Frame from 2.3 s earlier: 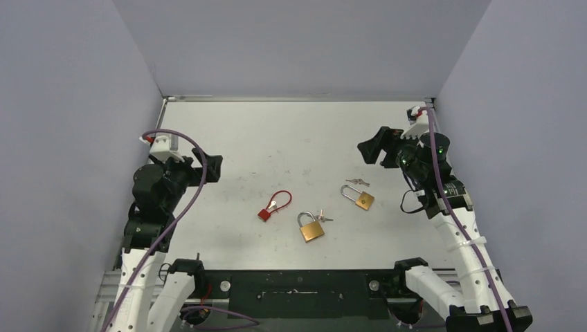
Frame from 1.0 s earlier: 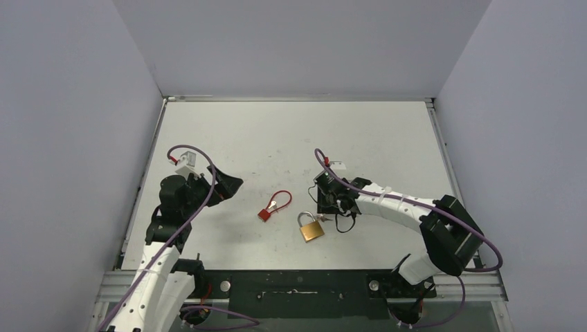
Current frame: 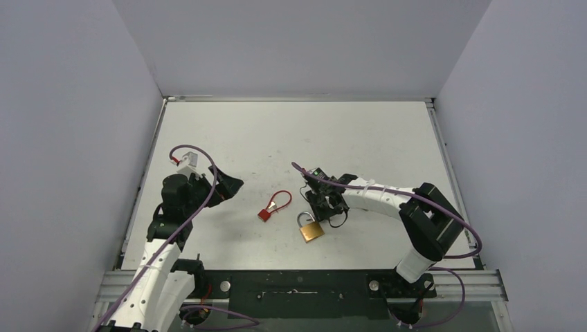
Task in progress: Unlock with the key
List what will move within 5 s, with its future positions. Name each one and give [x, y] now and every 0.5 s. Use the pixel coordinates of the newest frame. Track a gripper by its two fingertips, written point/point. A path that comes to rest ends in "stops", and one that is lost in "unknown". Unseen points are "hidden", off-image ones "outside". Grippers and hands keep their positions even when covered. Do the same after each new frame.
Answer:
silver keys on a ring: [323, 217] [319, 215] [317, 213] [316, 214] [314, 208] [312, 205] [302, 193] [294, 189] [291, 191] [290, 189] [291, 182]
robot's left gripper: [222, 189]/[242, 181] [223, 190]/[242, 181] [225, 189]/[243, 180] [225, 190]/[243, 180] [225, 190]/[243, 181] [224, 190]/[243, 181] [256, 204]/[265, 192] [274, 189]/[281, 181] [282, 183]/[285, 180] [285, 180]/[285, 180] [291, 176]/[291, 177]
robot's right gripper: [318, 220]/[326, 216] [315, 211]/[317, 210] [310, 204]/[319, 200] [314, 211]/[323, 206] [314, 205]/[319, 202] [312, 203]/[313, 202] [303, 183]/[305, 182] [294, 187]/[296, 186] [291, 187]/[293, 186] [287, 186]/[297, 182] [290, 180]/[297, 169]

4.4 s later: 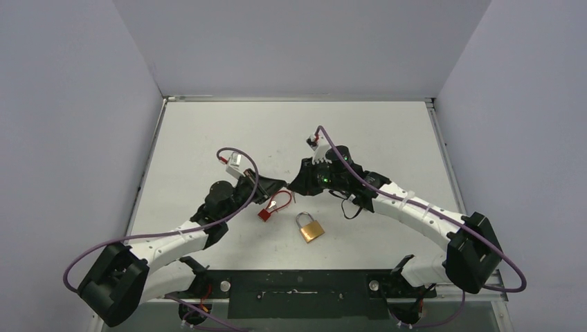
robot's left gripper: [284, 181]/[285, 181] [290, 174]/[291, 175] [292, 188]/[293, 190] [292, 189]/[292, 191] [294, 188]/[295, 189] [289, 172]/[292, 183] [290, 168]/[293, 175] [286, 166]/[293, 175] [290, 171]/[291, 173] [293, 175]/[294, 176] [292, 176]/[292, 177]
robot's right gripper: [289, 187]/[293, 185] [289, 177]/[298, 167] [290, 191]/[292, 185] [292, 196]/[293, 190] [291, 196]/[291, 194] [291, 187]/[292, 186] [292, 185]/[292, 183] [293, 186]/[293, 184] [294, 187]/[294, 185] [294, 188]/[294, 186] [295, 189]/[297, 178]

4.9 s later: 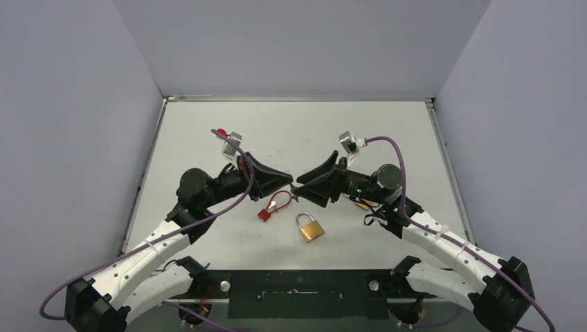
large brass padlock: [310, 227] [310, 227] [310, 227] [310, 227] [310, 227] [310, 227] [310, 227] [308, 223] [304, 213] [299, 208] [299, 211]
silver keys on a ring: [294, 191] [294, 192] [295, 192] [300, 182] [321, 185] [345, 198] [349, 205] [350, 206] [353, 205] [364, 201] [364, 201]
robot's left gripper: [292, 176]/[292, 177] [292, 176]/[292, 177] [293, 175]/[293, 176] [291, 172]/[293, 177] [272, 173]/[290, 173] [303, 214]/[320, 211] [305, 215]/[315, 211] [301, 212]/[311, 208] [300, 202]/[308, 200] [307, 197]/[309, 197] [309, 202]/[311, 202]
robot's right gripper: [294, 189]/[297, 178] [294, 186]/[295, 181] [293, 186]/[293, 183] [292, 185]/[292, 184] [319, 173]/[320, 172] [346, 197]/[348, 197] [350, 201]/[352, 201] [350, 202]/[352, 202] [352, 200]/[354, 200] [365, 195]/[367, 195] [365, 196]/[367, 196]

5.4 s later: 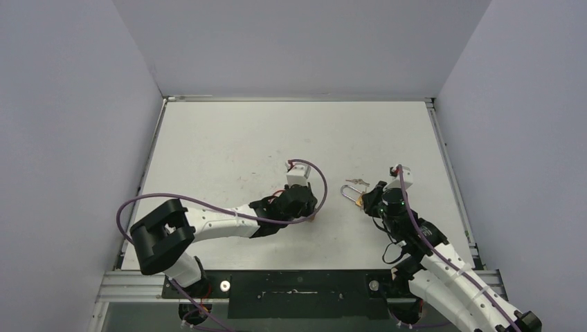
large brass padlock: [305, 210] hidden hidden hidden hidden hidden hidden hidden [302, 169] stops
silver keys on a ring: [362, 201] [358, 202] [356, 203] [357, 203] [358, 203] [358, 203] [356, 203] [352, 202] [322, 197] [319, 202] [326, 199]
robot's left gripper: [314, 199]/[316, 199] [305, 204]/[311, 205] [298, 202]/[323, 200] [302, 210]/[313, 208] [309, 209]/[314, 210] [310, 204]/[322, 207] [309, 205]/[320, 208] [312, 204]/[316, 205] [305, 172]/[308, 173] [307, 176]/[308, 177] [296, 167]/[299, 167]
robot's right gripper: [364, 196]/[366, 197] [359, 197]/[361, 197] [357, 196]/[359, 197] [359, 195]/[361, 196] [360, 196]/[362, 197] [359, 197]/[361, 198] [359, 198]/[361, 199] [352, 197]/[354, 197] [321, 194]/[322, 193] [319, 199]/[319, 198] [320, 189]/[321, 188]

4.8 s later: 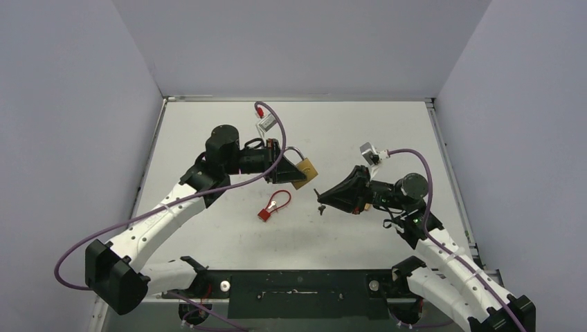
large brass padlock: [301, 169] hidden hidden hidden hidden [311, 208] stops
silver keys on a ring: [319, 202] [340, 194] [354, 195] [358, 197] [362, 199] [362, 199] stops
robot's left gripper: [305, 174]/[306, 175] [295, 185]/[300, 185] [303, 203]/[308, 202] [307, 208]/[311, 206] [301, 208]/[319, 202] [291, 189]/[318, 188] [304, 175]/[315, 199] [316, 182]/[313, 209] [314, 201]/[311, 213] [316, 208]/[316, 213] [320, 202]/[321, 213]
robot's right gripper: [319, 197]/[319, 196] [338, 184]/[340, 183] [356, 192]/[358, 193] [361, 194]/[363, 195] [363, 195]/[365, 196] [364, 195]/[366, 195] stops

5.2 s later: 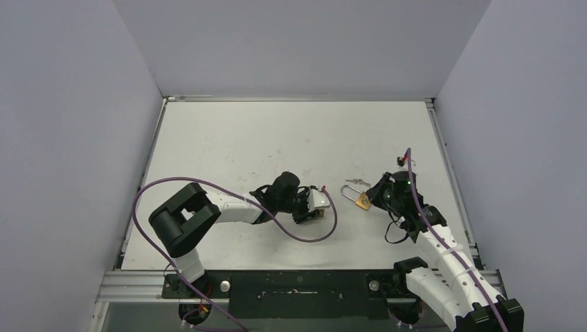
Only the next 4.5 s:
large brass padlock: [316, 209] [316, 203] [312, 183] [310, 163] [311, 167] [310, 167] [309, 168] [307, 167] stops
silver keys on a ring: [366, 197] [362, 195] [342, 188] [329, 193] [321, 197] [322, 198] [321, 197] [319, 195] [317, 194] [314, 192]
robot's left gripper: [316, 205]/[318, 217] [316, 208]/[317, 212] [314, 175]/[318, 178] [313, 166]/[315, 166] [316, 169]/[316, 169] [313, 169]/[314, 169] [312, 169]/[313, 169] [310, 169]/[311, 169] stops
robot's right gripper: [368, 192]/[370, 193] [367, 192]/[369, 193] [340, 184]/[342, 184] [328, 190]/[328, 189] [321, 194]/[321, 193] [321, 195]/[321, 194] [321, 193]/[321, 192] [318, 191]/[318, 190] [316, 189]/[316, 189] [312, 184]/[312, 183]

